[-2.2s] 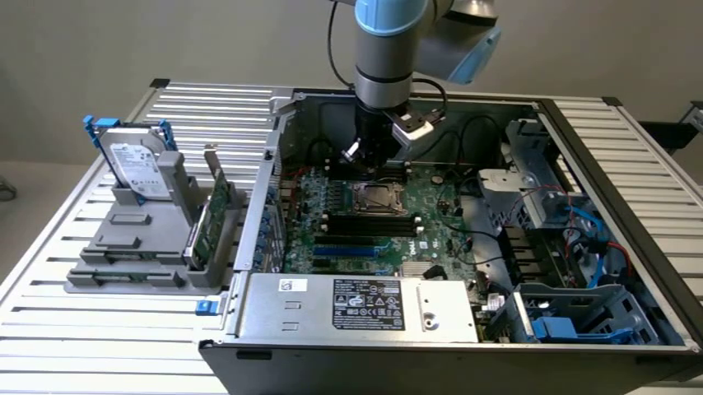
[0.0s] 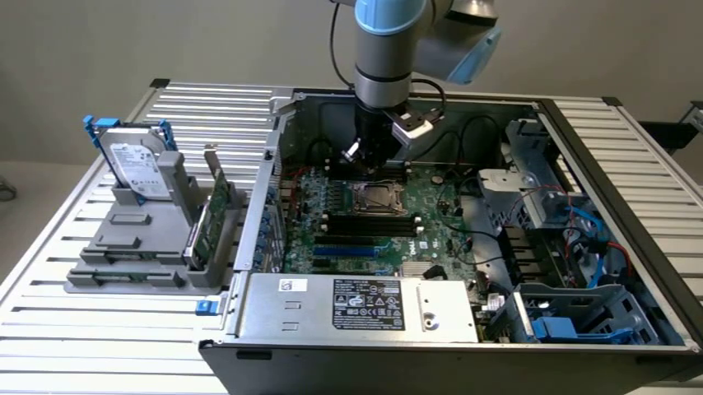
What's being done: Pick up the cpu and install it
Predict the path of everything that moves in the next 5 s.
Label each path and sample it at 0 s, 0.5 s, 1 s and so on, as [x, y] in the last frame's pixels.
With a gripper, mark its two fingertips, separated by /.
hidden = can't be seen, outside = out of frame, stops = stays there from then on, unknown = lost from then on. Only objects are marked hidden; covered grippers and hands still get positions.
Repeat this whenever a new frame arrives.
gripper: [374, 177]/[374, 177] [374, 177]/[374, 177] [374, 177]/[374, 177] [374, 176]/[374, 176] [374, 170]/[375, 170] [374, 167]/[374, 167] [362, 166]/[362, 166] stops

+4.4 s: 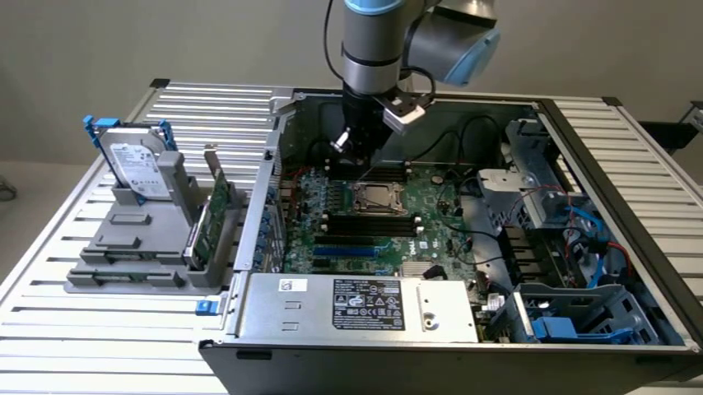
gripper: [363, 169]/[363, 169] [363, 170]/[363, 170] [364, 171]/[365, 170] [366, 171]/[366, 171] [367, 172]/[367, 172] [368, 173]/[368, 173] [369, 174]/[370, 174] stops

